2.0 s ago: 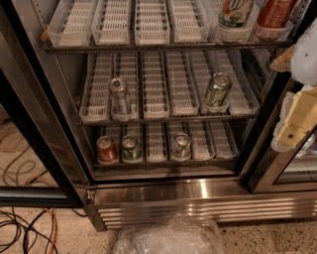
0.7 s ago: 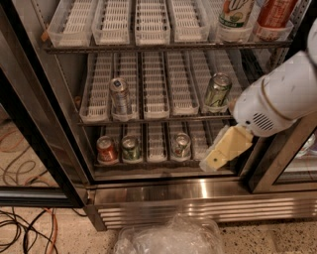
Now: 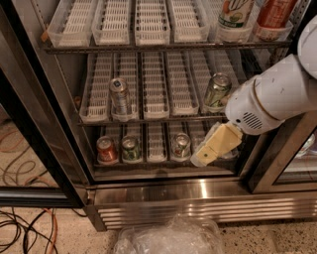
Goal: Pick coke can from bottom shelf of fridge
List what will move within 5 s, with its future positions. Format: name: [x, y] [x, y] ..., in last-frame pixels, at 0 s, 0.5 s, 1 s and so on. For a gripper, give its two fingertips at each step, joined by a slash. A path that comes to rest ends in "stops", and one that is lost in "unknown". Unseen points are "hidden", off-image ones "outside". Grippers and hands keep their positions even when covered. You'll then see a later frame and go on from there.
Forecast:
robot gripper with yellow fingers: [194, 163]/[221, 102] [150, 185]/[186, 131] [128, 195]/[169, 145] [117, 198]/[160, 151] [105, 202]/[152, 158] [105, 190]/[159, 156] [105, 178]/[166, 153] [110, 163]/[173, 152] [112, 158]/[175, 151] [94, 162]/[158, 153] [69, 171]/[136, 155]

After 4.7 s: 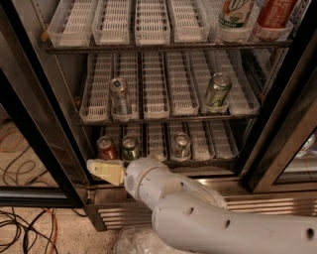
robot gripper with yellow fingers: [88, 165]/[153, 155] [59, 174]/[127, 156] [52, 175]/[121, 154] [55, 174]/[123, 156] [59, 176]/[123, 165] [65, 175]/[126, 170] [70, 172]/[123, 169] [77, 170]/[113, 168] [81, 168]/[108, 166] [80, 166]/[109, 164] [78, 165]/[109, 161]

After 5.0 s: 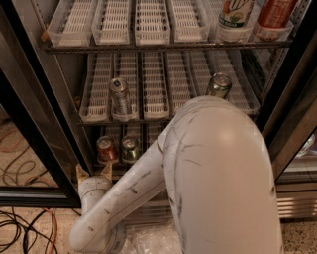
robot gripper with yellow fingers: [78, 165]/[109, 161] [78, 162]/[110, 158] [78, 162]/[109, 157] [78, 162]/[108, 157] [79, 161]/[108, 156] [78, 161]/[106, 156] [78, 161]/[106, 156] [78, 161]/[106, 156] [80, 160]/[107, 156] [85, 159]/[108, 156] [90, 157]/[108, 155]

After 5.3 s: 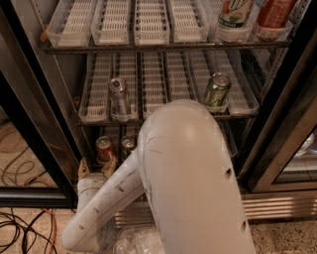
robot gripper with yellow fingers: [84, 158]/[115, 157] [82, 159]/[116, 157] [76, 160]/[115, 157] [77, 160]/[114, 157] [77, 159]/[114, 156] [78, 159]/[115, 155] [77, 159]/[113, 157] [87, 157]/[115, 157] [79, 163]/[109, 163] [83, 160]/[112, 161] [86, 158]/[114, 158]

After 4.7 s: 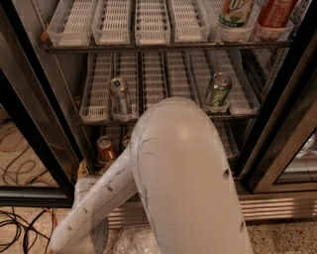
red coke can: [106, 149] [106, 149] [106, 149] [106, 149] [106, 149] [106, 149] [107, 149] [108, 150] [110, 150] [112, 152] [114, 158]
robot gripper with yellow fingers: [84, 160]/[113, 160] [87, 157]/[115, 157] [89, 153]/[117, 153] [92, 151]/[119, 151] [93, 149]/[119, 149] [95, 148]/[119, 148] [95, 148]/[119, 149] [96, 148]/[120, 149] [97, 149]/[122, 148] [97, 152]/[124, 149] [98, 160]/[126, 154]

